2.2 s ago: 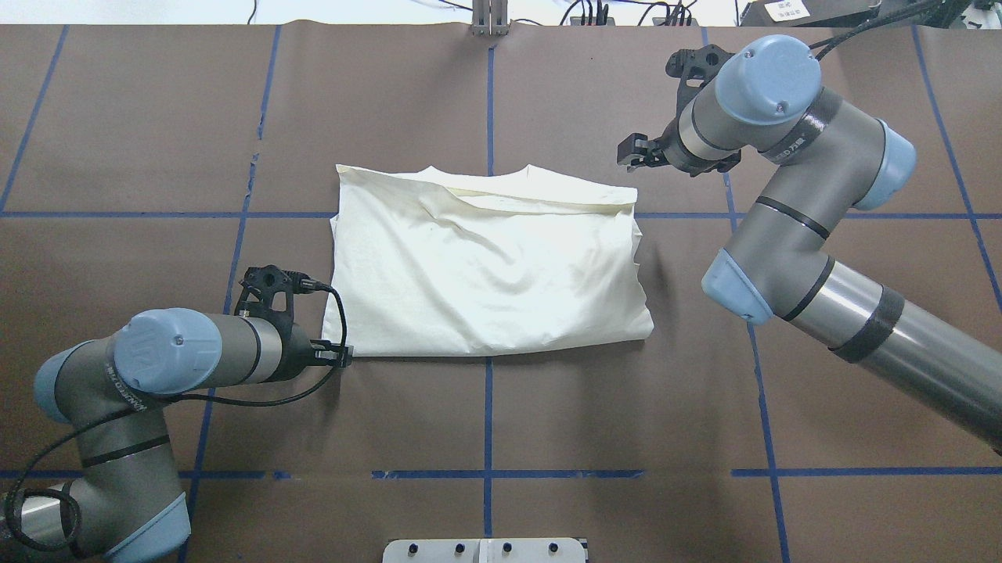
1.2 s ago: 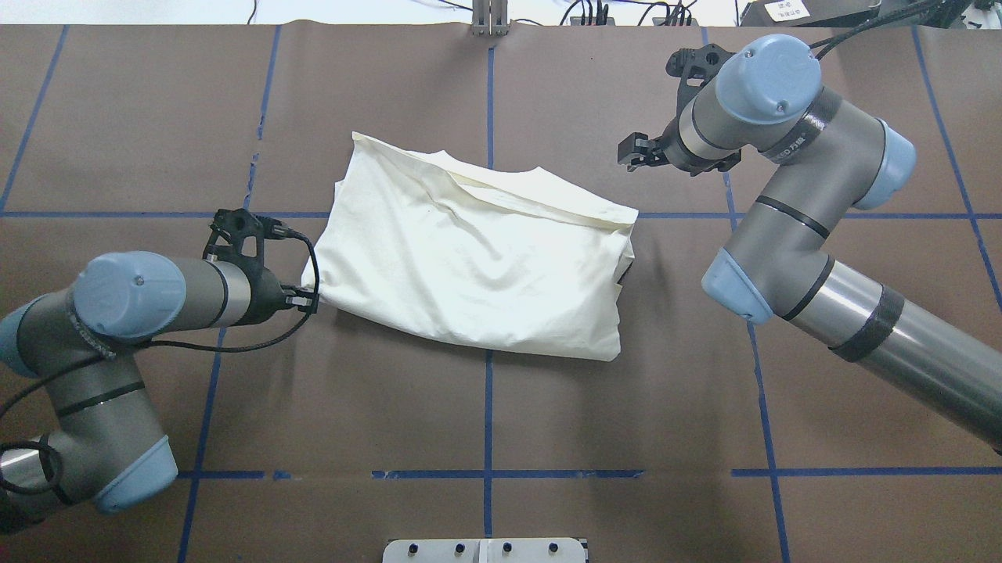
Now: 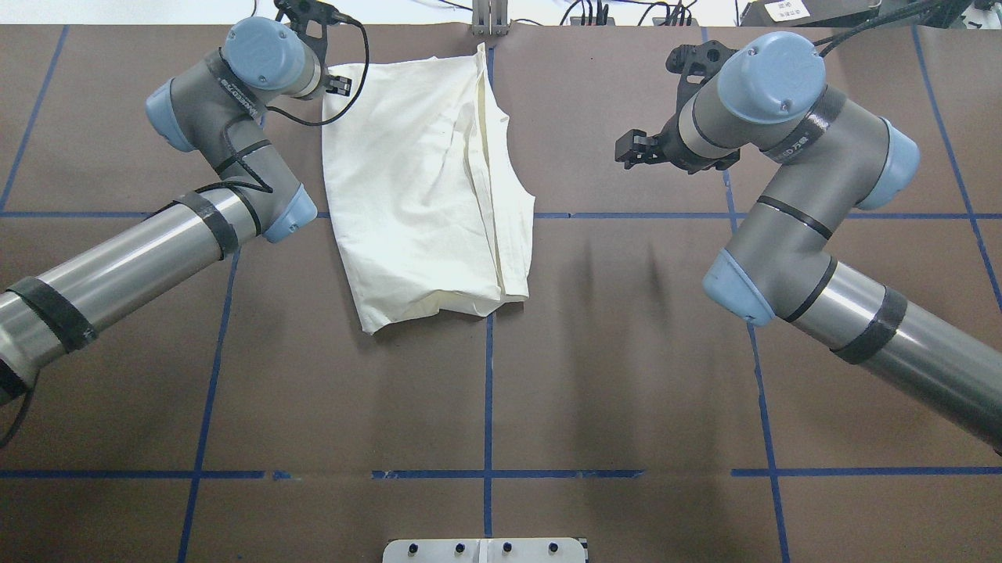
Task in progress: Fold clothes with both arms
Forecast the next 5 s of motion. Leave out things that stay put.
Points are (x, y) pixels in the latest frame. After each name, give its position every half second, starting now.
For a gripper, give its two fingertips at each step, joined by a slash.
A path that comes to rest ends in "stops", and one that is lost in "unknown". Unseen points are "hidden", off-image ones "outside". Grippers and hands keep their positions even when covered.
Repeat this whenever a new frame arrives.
robot's left gripper: (321, 85)/(324, 86) (282, 73)/(315, 83) (257, 79)/(308, 94) (254, 82)/(304, 96) (250, 86)/(300, 101) (248, 88)/(298, 103) (249, 89)/(298, 103) (249, 90)/(299, 104) (251, 89)/(301, 103) (279, 128)/(329, 131) (304, 222)/(350, 204)
robot's right gripper: (628, 163)/(686, 168) (580, 174)/(638, 181) (509, 210)/(562, 208) (489, 260)/(529, 242) (496, 287)/(516, 273) (506, 286)/(521, 275) (528, 280)/(528, 280) (534, 284)/(553, 274) (506, 276)/(560, 261) (486, 270)/(543, 280) (501, 219)/(551, 251)

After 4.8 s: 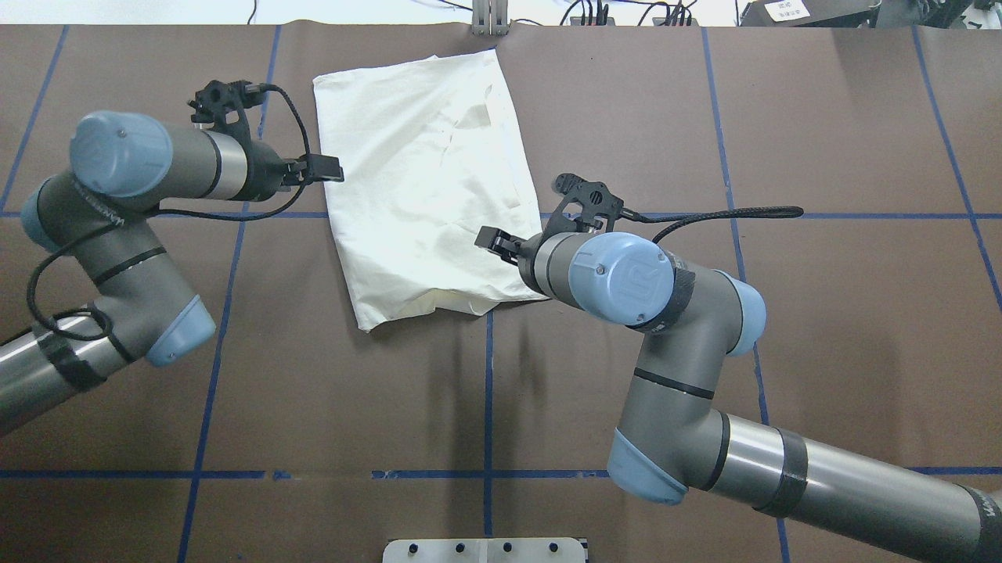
robot's left gripper: (292, 181)/(341, 173) (328, 261)/(368, 235) (347, 302)/(380, 275) (355, 322)/(387, 297) (368, 320)/(385, 306) (379, 316)/(380, 315) stops
robot's right gripper: (490, 246)/(544, 270) (515, 194)/(563, 230) (520, 190)/(567, 226) (521, 190)/(567, 227) (523, 192)/(570, 229) (515, 221)/(556, 254) (508, 256)/(547, 286) (500, 265)/(538, 294) (500, 275)/(536, 303) (499, 274)/(530, 298) (499, 271)/(522, 290)

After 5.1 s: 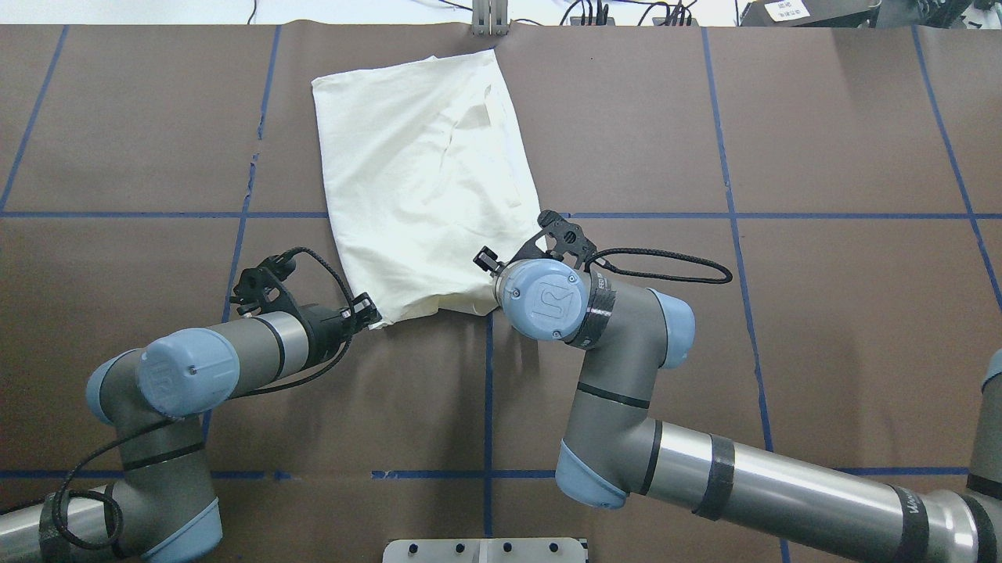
cream white shirt: (429, 189) (429, 189) (429, 189) (427, 191) (475, 262) (491, 298) (488, 296) stops
robot's left gripper: (377, 315)/(378, 314) (378, 315)/(379, 314) (380, 314)/(381, 313) (384, 312)/(384, 311) (376, 327)/(377, 326) (377, 363)/(378, 362) (397, 306)/(398, 305) (401, 246)/(402, 245) (401, 242)/(402, 241) (391, 244)/(409, 239) (343, 215)/(401, 210)
robot's right gripper: (500, 271)/(522, 289) (504, 271)/(523, 287) (512, 276)/(513, 277) (517, 270)/(519, 271) (559, 349)/(560, 351) (576, 378)/(578, 379) (565, 306)/(567, 307) (551, 252)/(553, 254) (543, 245)/(544, 246) (543, 245)/(549, 249) (510, 235)/(560, 256)

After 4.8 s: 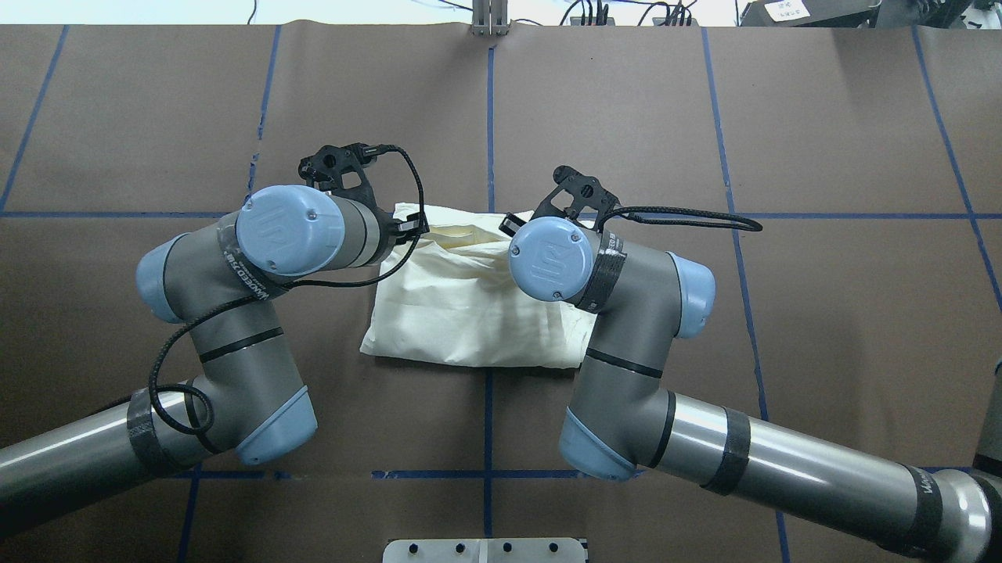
robot's left gripper: (368, 229)/(412, 221) (334, 211)/(392, 207) (332, 211)/(391, 207) (333, 213)/(392, 209) (338, 226)/(393, 224) (377, 286)/(428, 279) (389, 316)/(438, 299) (384, 325)/(431, 309) (385, 327)/(433, 311) (366, 269)/(414, 255) (348, 208)/(397, 204)
robot's right gripper: (525, 233)/(556, 250) (497, 263)/(555, 279) (512, 259)/(568, 269) (549, 206)/(602, 216) (583, 145)/(639, 155) stops

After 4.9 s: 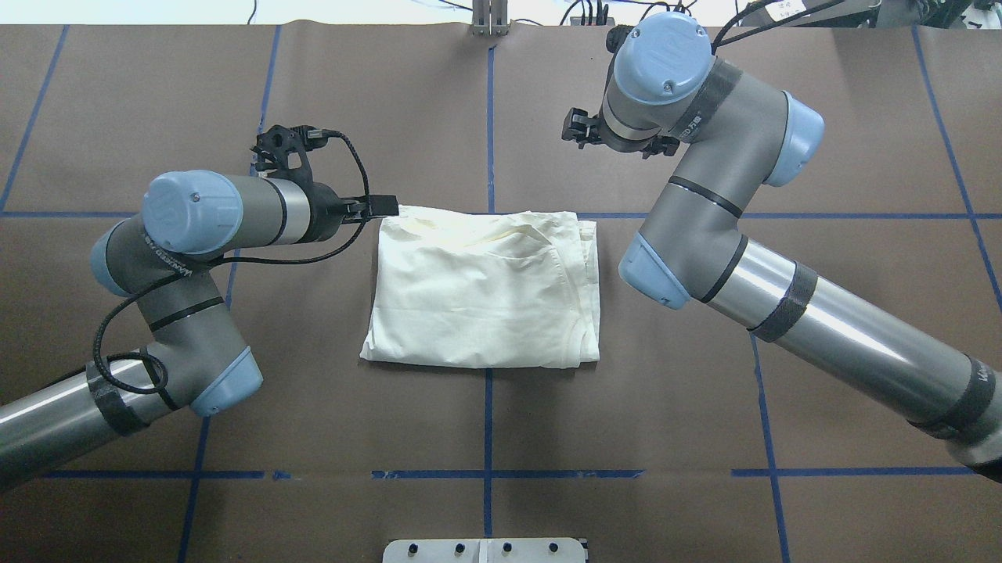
robot's left gripper: (347, 212)/(397, 207) (366, 207)/(410, 207) (396, 212)/(408, 212) (399, 214)/(399, 214) (380, 204)/(380, 204) (360, 186)/(370, 185) (262, 145)/(310, 152) (95, 81)/(151, 107) outside outside outside
robot's right gripper: (584, 143)/(642, 152) (585, 144)/(643, 153) (586, 146)/(644, 155) (586, 146)/(644, 155) (587, 146)/(645, 155) (586, 148)/(645, 156) (645, 131)/(704, 130) (821, 115)/(878, 100) outside outside outside

